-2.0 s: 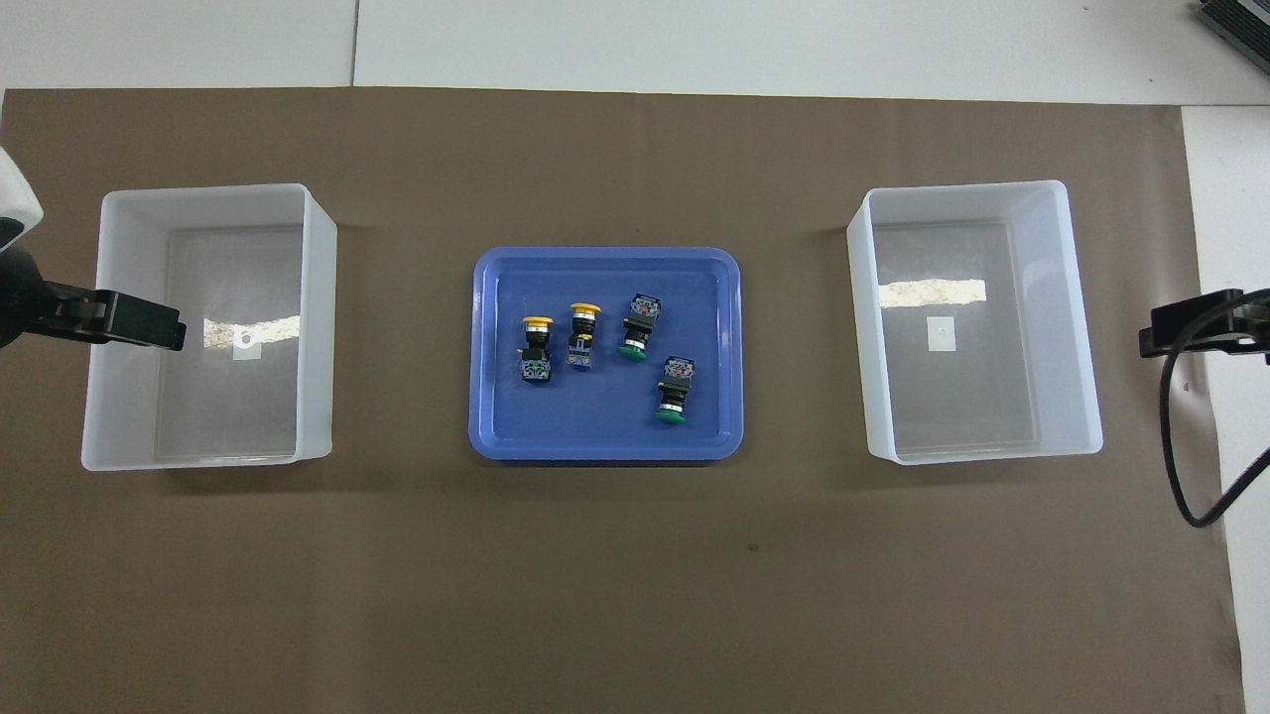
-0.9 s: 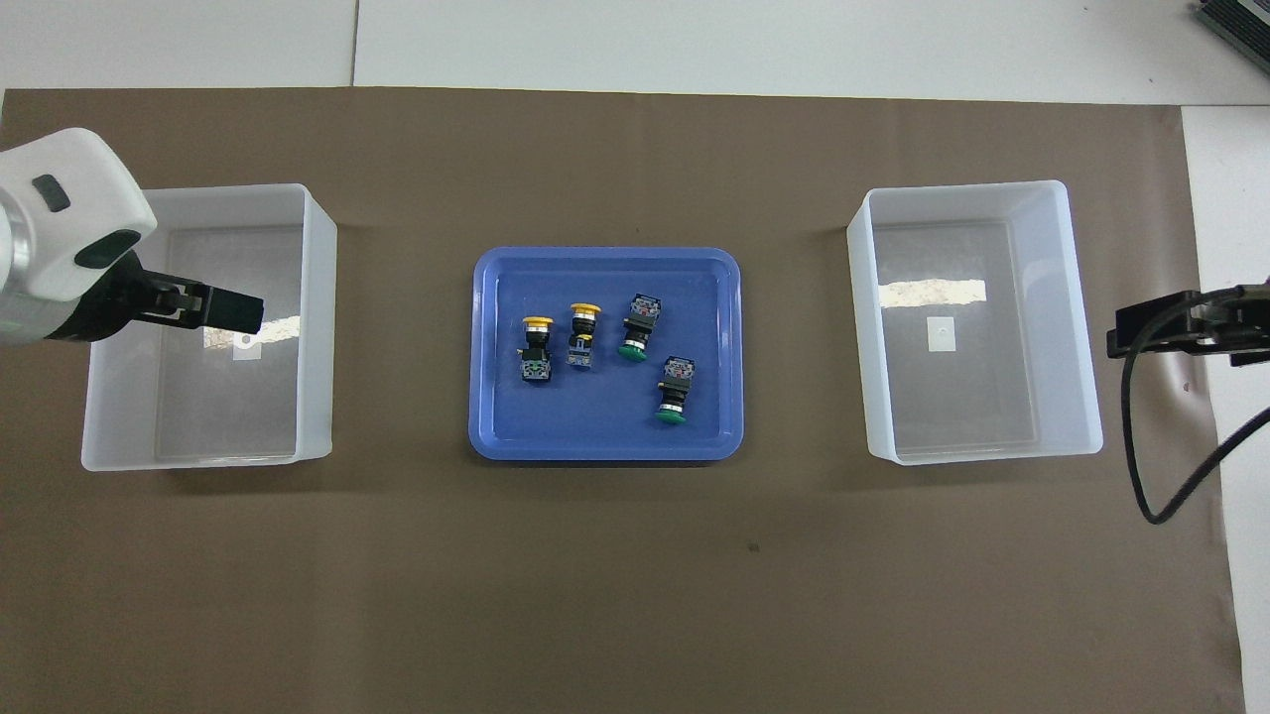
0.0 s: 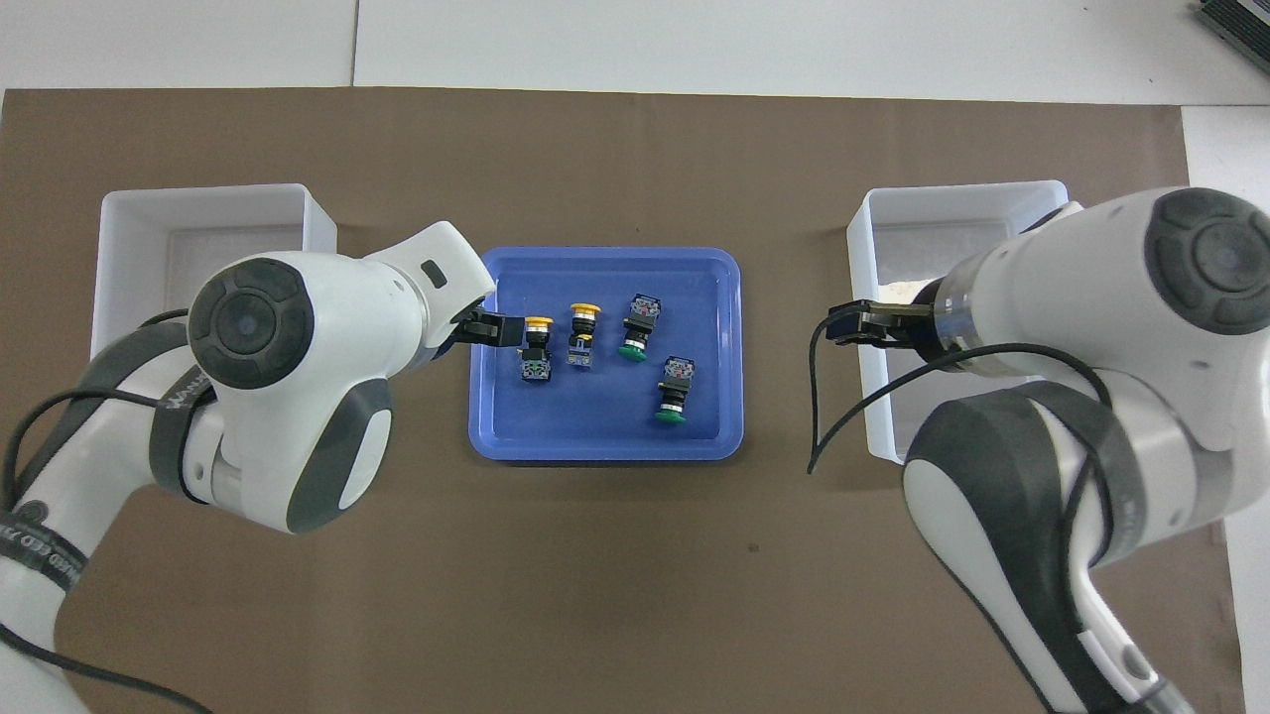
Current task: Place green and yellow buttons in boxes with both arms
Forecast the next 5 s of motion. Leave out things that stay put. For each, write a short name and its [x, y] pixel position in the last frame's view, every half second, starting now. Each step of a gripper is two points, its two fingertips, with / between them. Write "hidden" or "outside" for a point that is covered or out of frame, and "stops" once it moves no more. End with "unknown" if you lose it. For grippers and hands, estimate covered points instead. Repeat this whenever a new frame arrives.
yellow push button: [536, 349] [536, 349] [536, 349] [536, 349] [517, 340] [254, 270] [225, 272] [258, 276] [258, 276] hidden [258, 276]
green push button: [675, 391] [675, 391] [675, 391] [675, 391] [675, 391] [678, 391] [681, 391] [747, 335] [960, 269] [990, 263] [965, 279]
robot's left gripper: [515, 320]/[437, 308] [574, 348]/[505, 337] [555, 341]/[507, 335] [546, 344]/[513, 342] [429, 282]/[391, 288] [259, 254]/[219, 258] [249, 269]/[211, 268] [266, 254]/[200, 250] [324, 235]/[243, 227] [514, 250]/[441, 262] [585, 282]/[522, 303]
robot's right gripper: [896, 342]/[811, 330] [762, 338]/[691, 327] [743, 354]/[673, 345] [728, 371]/[666, 365] [720, 379]/[661, 374] [707, 389]/[667, 387] [704, 389]/[675, 387] [797, 307]/[764, 298] [992, 264]/[958, 259] [997, 267]/[966, 264] [1013, 271]/[949, 265]

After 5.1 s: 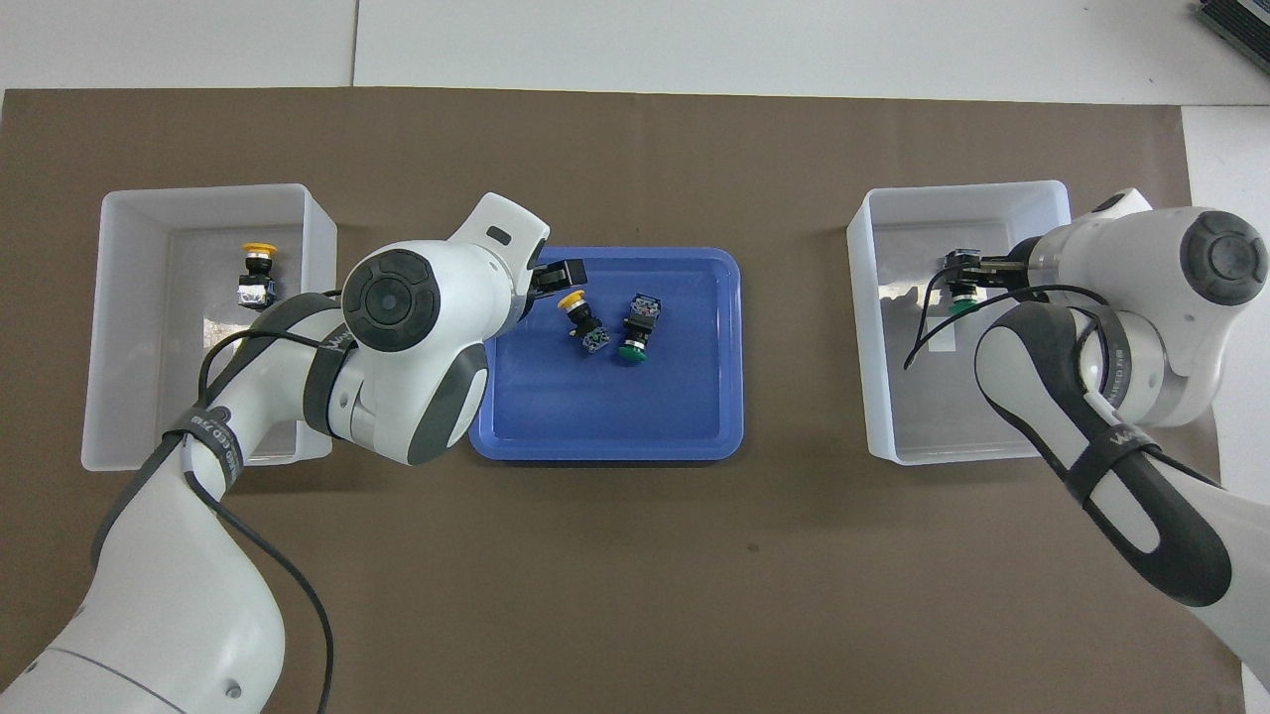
yellow push button: [585, 321] [585, 321] [585, 321] [529, 280] [474, 248] [352, 235] [247, 245] [211, 253] [220, 261] stops
green push button: [639, 327] [639, 327] [639, 327] [639, 327] [639, 327] [639, 327] [700, 302] [836, 286] [948, 319] [964, 349] [944, 353]
robot's left gripper: [588, 283]/[526, 306] [594, 295]/[549, 314] [593, 306]/[561, 321] [543, 265]/[521, 277] [366, 209]/[340, 217] [245, 220]/[216, 219] [218, 230]/[190, 228] [224, 241]/[197, 240] [239, 238]/[166, 231] [231, 238]/[149, 227] [259, 276]/[166, 264]
robot's right gripper: [1015, 266]/[946, 260] [992, 232]/[913, 222] [852, 266]/[778, 249] [776, 282]/[708, 263] [688, 318]/[623, 302] [676, 327]/[623, 318] [694, 302]/[661, 292] [888, 279]/[850, 271] [990, 323]/[954, 324] [976, 347]/[943, 348] [979, 335]/[920, 335]

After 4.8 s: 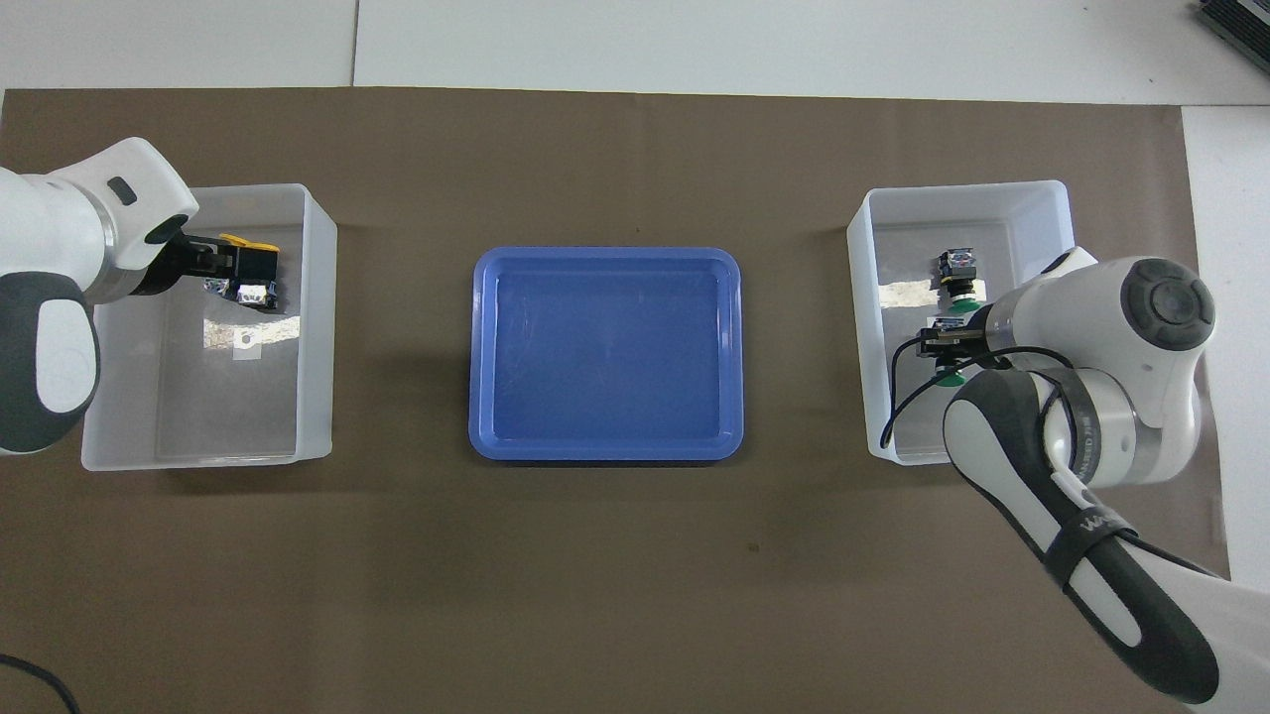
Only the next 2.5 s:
robot's left gripper: [270, 261]/[183, 251] [201, 264]/[94, 249] [154, 304]/[39, 290] [124, 313]/[7, 304] [104, 320]/outside [105, 324]/outside
robot's right gripper: [966, 344]/[927, 344] [1015, 302]/[939, 301] [1096, 282]/[1005, 280] [1229, 307]/[1118, 299] [1246, 326]/[1131, 318] [1260, 329]/[1145, 321]

